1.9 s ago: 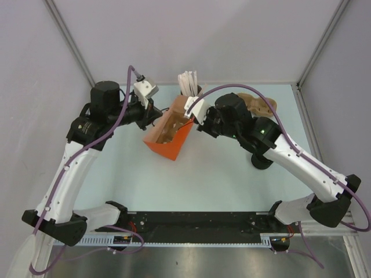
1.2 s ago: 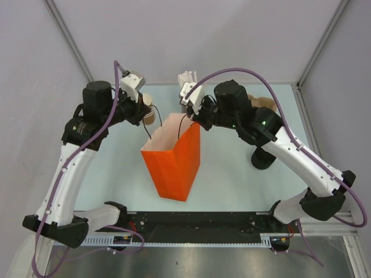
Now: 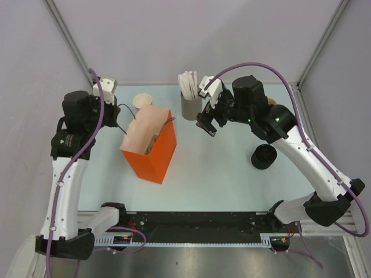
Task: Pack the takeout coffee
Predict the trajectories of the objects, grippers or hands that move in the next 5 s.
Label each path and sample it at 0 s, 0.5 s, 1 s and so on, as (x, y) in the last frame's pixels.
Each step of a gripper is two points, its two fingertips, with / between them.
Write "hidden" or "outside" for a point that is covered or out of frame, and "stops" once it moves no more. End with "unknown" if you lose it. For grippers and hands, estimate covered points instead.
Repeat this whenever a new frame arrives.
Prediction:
orange paper bag: (150, 144) (134, 140) (113, 135) (97, 134) (84, 136) (76, 137) stops
robot's left gripper: (118, 108)/(118, 108) (99, 106)/(99, 106) (81, 101)/(81, 101) (63, 101)/(63, 101) (54, 101)/(54, 101) (42, 101)/(54, 100) (38, 93)/(66, 94) (73, 80)/(101, 90) (125, 88)/(144, 102) (144, 95)/(160, 110) (151, 97)/(165, 110)
robot's right gripper: (197, 124)/(208, 102) (200, 122)/(212, 100) (201, 123)/(213, 102) (200, 123)/(212, 102) (200, 123)/(213, 102) (200, 124)/(212, 103) (201, 123)/(213, 103) (211, 108)/(228, 92) (228, 101)/(246, 89) (237, 113)/(254, 102) (237, 120)/(254, 109)

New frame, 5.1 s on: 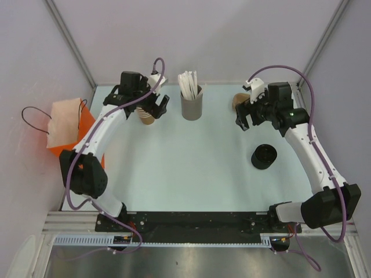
robot's left gripper: (152, 98)/(165, 111) (144, 92)/(159, 102) (145, 98)/(157, 106) (145, 99)/(153, 104) (147, 103)/(151, 106) (149, 105)/(150, 105) (149, 105)/(149, 105) stops

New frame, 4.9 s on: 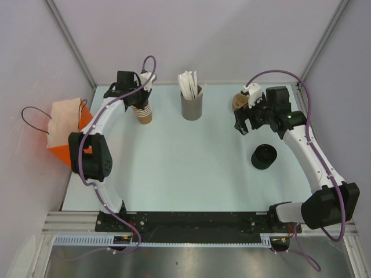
brown paper cup: (141, 104) (141, 104) (140, 101) (139, 93) (142, 87) (172, 103) (187, 125) (199, 142) (201, 145) stops
robot's left gripper: (147, 104)/(147, 104) (147, 104)/(147, 104) (145, 100)/(145, 100) (143, 90)/(143, 90) (144, 82)/(144, 82) (178, 105)/(178, 105) (194, 128)/(194, 128) (205, 147)/(205, 147) (208, 150)/(208, 150) (207, 149)/(209, 153) (205, 136)/(211, 153)
robot's right gripper: (236, 126)/(252, 115) (236, 126)/(251, 115) (235, 126)/(251, 115) (235, 126)/(251, 115) (235, 126)/(251, 115) (239, 124)/(255, 114) (245, 121)/(263, 112) (248, 121)/(266, 114) (249, 121)/(267, 114) (249, 121)/(267, 114) (253, 121)/(271, 113)

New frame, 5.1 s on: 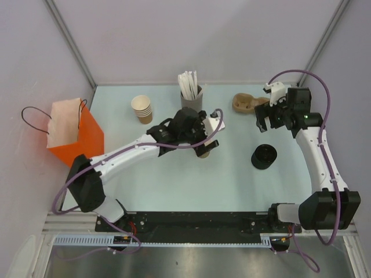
black cup lid: (265, 153) (265, 153) (265, 153) (265, 153) (265, 153) (265, 153) (262, 148) (247, 132) (232, 128) (225, 134) (220, 139)
robot's left gripper: (203, 128)/(211, 147) (177, 113)/(190, 131) (170, 111)/(183, 129) (170, 112)/(183, 130) (170, 113)/(184, 131) (171, 114)/(184, 131) (174, 115)/(186, 133) (182, 106)/(191, 129) (185, 110)/(185, 131) (208, 129)/(202, 147) (220, 137)/(212, 151)
robot's right gripper: (258, 124)/(277, 116) (271, 146)/(288, 139) (270, 152)/(282, 148) (270, 152)/(279, 149) (271, 152)/(276, 151) (272, 150)/(274, 150) (272, 146)/(274, 146) (253, 125)/(254, 124) (234, 123)/(235, 122) (228, 127)/(229, 126) (222, 133)/(222, 131)

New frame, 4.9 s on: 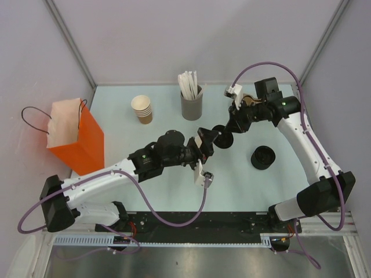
black cup lid: (222, 137) (219, 142) (218, 142) (214, 133) (197, 116) (199, 117) (202, 123) (203, 125) (203, 124) stops
robot's left gripper: (218, 134)/(210, 150) (218, 143)/(215, 149) (218, 147)/(216, 150) (217, 135)/(216, 139) (199, 116)/(201, 120) (201, 118)/(203, 120) (204, 121)/(205, 121) (205, 125)/(206, 124) (205, 124)/(206, 124) stops
robot's right gripper: (224, 130)/(225, 129) (220, 135)/(221, 134) (220, 136)/(221, 134) (233, 126)/(244, 112) (245, 136)/(258, 117) (220, 145)/(225, 125) (205, 151)/(206, 134) (203, 149)/(204, 135) (202, 146)/(204, 134) (202, 140)/(203, 132) (202, 136)/(203, 131)

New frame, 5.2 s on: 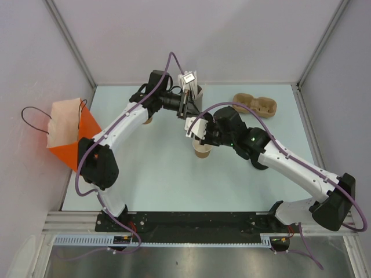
black cup lid: (202, 122) (202, 124) (203, 127) (204, 133) (203, 135) (202, 140) (202, 140) (203, 142) stops
robot's left gripper: (205, 121)/(206, 121) (203, 120)/(205, 120) (197, 115)/(200, 114) (173, 93)/(179, 94) (141, 93)/(154, 99) (131, 96)/(148, 104) (128, 95)/(146, 103) (129, 96)/(146, 104) stops
robot's right gripper: (202, 134)/(202, 131) (201, 133)/(201, 132) (201, 137)/(202, 136) (205, 142)/(205, 141) (204, 141)/(204, 141) (203, 146)/(203, 145) (202, 145)/(202, 144) (202, 145)/(202, 145) (204, 148)/(204, 148) stops

